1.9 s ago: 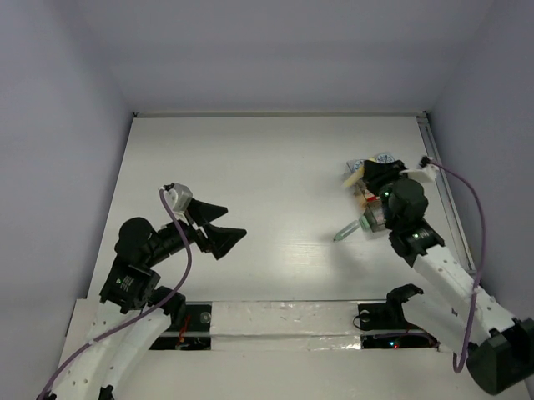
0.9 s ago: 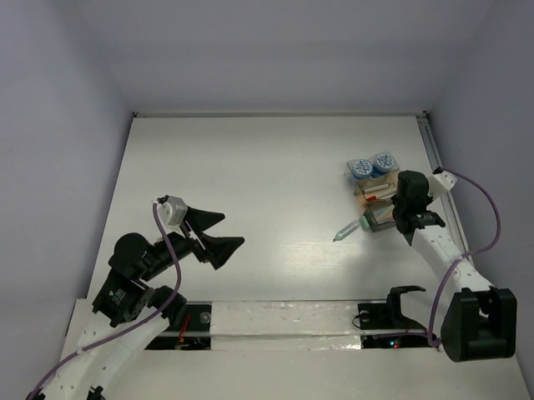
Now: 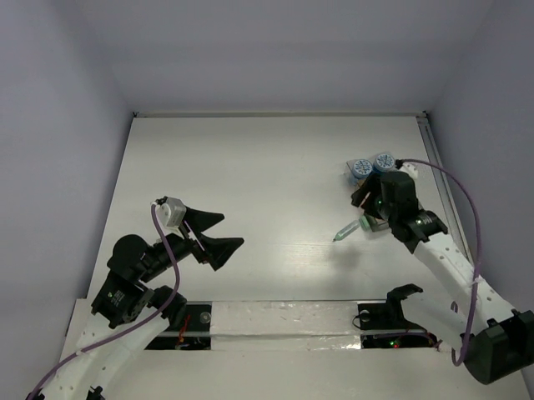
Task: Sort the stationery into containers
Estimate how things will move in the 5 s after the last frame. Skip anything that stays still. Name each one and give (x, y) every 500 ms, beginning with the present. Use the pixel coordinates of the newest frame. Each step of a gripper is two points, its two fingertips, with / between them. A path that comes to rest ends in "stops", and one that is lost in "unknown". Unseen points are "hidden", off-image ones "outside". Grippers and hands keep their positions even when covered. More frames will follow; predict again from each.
green highlighter: (347, 231) (347, 231) (344, 229) (292, 220) (258, 216) stops
green highlighter cap: (365, 223) hidden hidden hidden hidden hidden (365, 223) (360, 221) (342, 210) (301, 192) (283, 190)
left gripper: (224, 217)/(244, 240) (224, 217)/(244, 240) (224, 217)/(244, 240) (222, 216)/(243, 239) (220, 215)/(241, 238) (219, 215)/(239, 238) (219, 216)/(239, 239) (219, 216)/(239, 239) (220, 215)/(240, 238) (221, 213)/(242, 234) (219, 210)/(241, 229)
right gripper: (352, 205)/(351, 196) (339, 222)/(347, 225) (330, 230)/(344, 237) (284, 227)/(294, 228) (277, 224)/(290, 223) (315, 223)/(340, 224) (340, 224)/(370, 225) (348, 223)/(367, 222) (336, 214)/(348, 212) (297, 194)/(307, 193) (274, 193)/(285, 190)

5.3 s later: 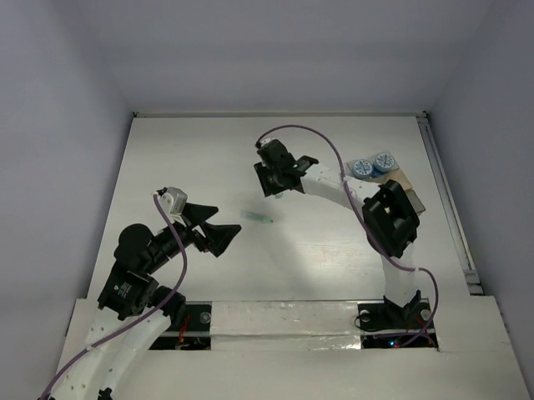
green highlighter: (256, 217) (256, 217) (258, 215) (256, 216) (254, 218) (255, 217) (254, 218) (262, 198) (261, 195) (259, 196) (258, 200)
left gripper: (219, 208)/(241, 227) (218, 208)/(241, 225) (217, 208)/(241, 225) (217, 208)/(240, 224) (217, 208)/(240, 224) (217, 208)/(240, 224) (217, 206)/(240, 222) (226, 209)/(247, 220) (239, 208)/(254, 216) (251, 205)/(261, 210) (259, 206)/(267, 210)
right gripper: (265, 197)/(278, 193) (244, 210)/(254, 206) (246, 221)/(257, 217) (249, 227)/(258, 223) (251, 223)/(258, 215) (249, 222)/(256, 217) (246, 221)/(255, 218) (254, 195)/(260, 191) (254, 190)/(259, 185) (251, 191)/(256, 186) (250, 194)/(254, 189)

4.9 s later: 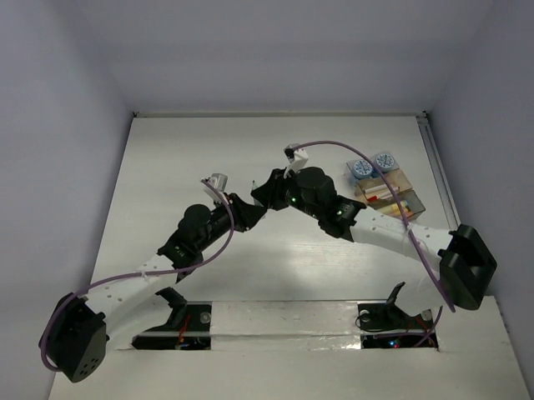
green highlighter: (258, 199) (257, 202) (240, 195) (226, 188) (228, 197) (227, 195) stops
left gripper: (259, 206)/(267, 210) (259, 207)/(265, 210) (247, 201)/(250, 204) (233, 195)/(236, 198) (233, 204)/(237, 207) (233, 202)/(236, 205) stops
right gripper: (250, 194)/(255, 189) (249, 196)/(254, 191) (277, 177)/(285, 173) (264, 200)/(274, 204) (271, 197)/(276, 201) (280, 192)/(283, 197) (281, 187)/(284, 191) (279, 185)/(284, 188) (272, 184)/(283, 183) (270, 192)/(281, 190) (268, 194)/(280, 191)

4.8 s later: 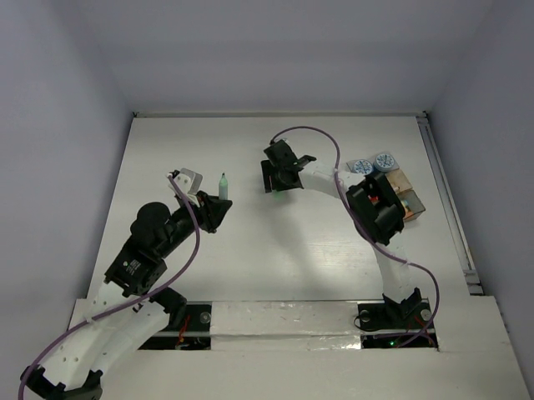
green highlighter: (223, 193) (224, 194) (224, 194) (224, 194) (226, 194) (237, 198) (240, 199) (237, 196) (235, 194) (233, 194) (236, 199)
green highlighter cap: (279, 192) (279, 192) (282, 192) (280, 191) (280, 191) (273, 161) (255, 158) (240, 170) (235, 175) (233, 179) (237, 183)
left gripper: (229, 200)/(233, 202) (229, 201)/(233, 203) (229, 201)/(233, 204) (229, 201)/(233, 204) (232, 201)/(235, 204) (241, 205)/(245, 208) (244, 206)/(248, 209) (242, 203)/(245, 207) (240, 203)/(243, 206) (238, 204)/(241, 207) (240, 208)/(243, 212)
right gripper: (266, 193)/(279, 190) (272, 195)/(282, 193) (270, 194)/(281, 192) (272, 192)/(281, 189) (274, 191)/(282, 189) (267, 154)/(272, 156) (249, 148)/(253, 152) (233, 159)/(237, 163) (228, 166)/(233, 170) (228, 172)/(232, 175) (232, 176)/(235, 178)

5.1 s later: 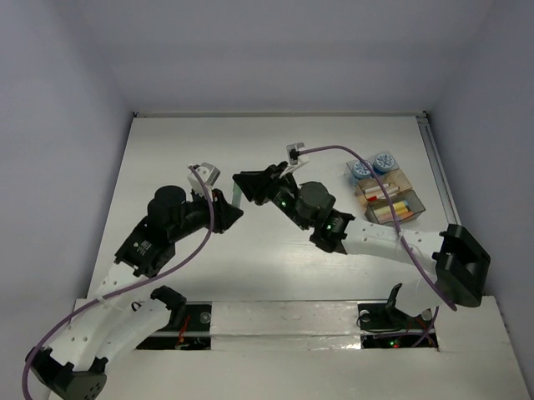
green highlighter: (236, 200) (236, 214) (242, 217) (242, 194) (255, 203) (256, 201) hidden (395, 213) stops
green highlighter cap: (238, 184) (239, 199) (245, 200) (241, 177) (256, 186) (259, 184) hidden hidden hidden (406, 213) (406, 213)
left gripper: (240, 209)/(244, 212) (239, 223)/(242, 227) (245, 224)/(249, 228) (248, 203)/(251, 208) (259, 212)/(263, 217) (249, 210)/(260, 223) (231, 213)/(250, 236) (224, 216)/(243, 241) (223, 217)/(242, 243) (222, 217)/(241, 242) (213, 211)/(236, 230)
right gripper: (233, 177)/(236, 179) (234, 192)/(238, 194) (241, 192)/(244, 194) (260, 198)/(278, 187) (240, 200)/(264, 179) (266, 193)/(275, 186) (368, 178)/(371, 165) (385, 202)/(386, 195) (391, 211)/(383, 201) (393, 200)/(381, 190) (390, 162)/(415, 199)

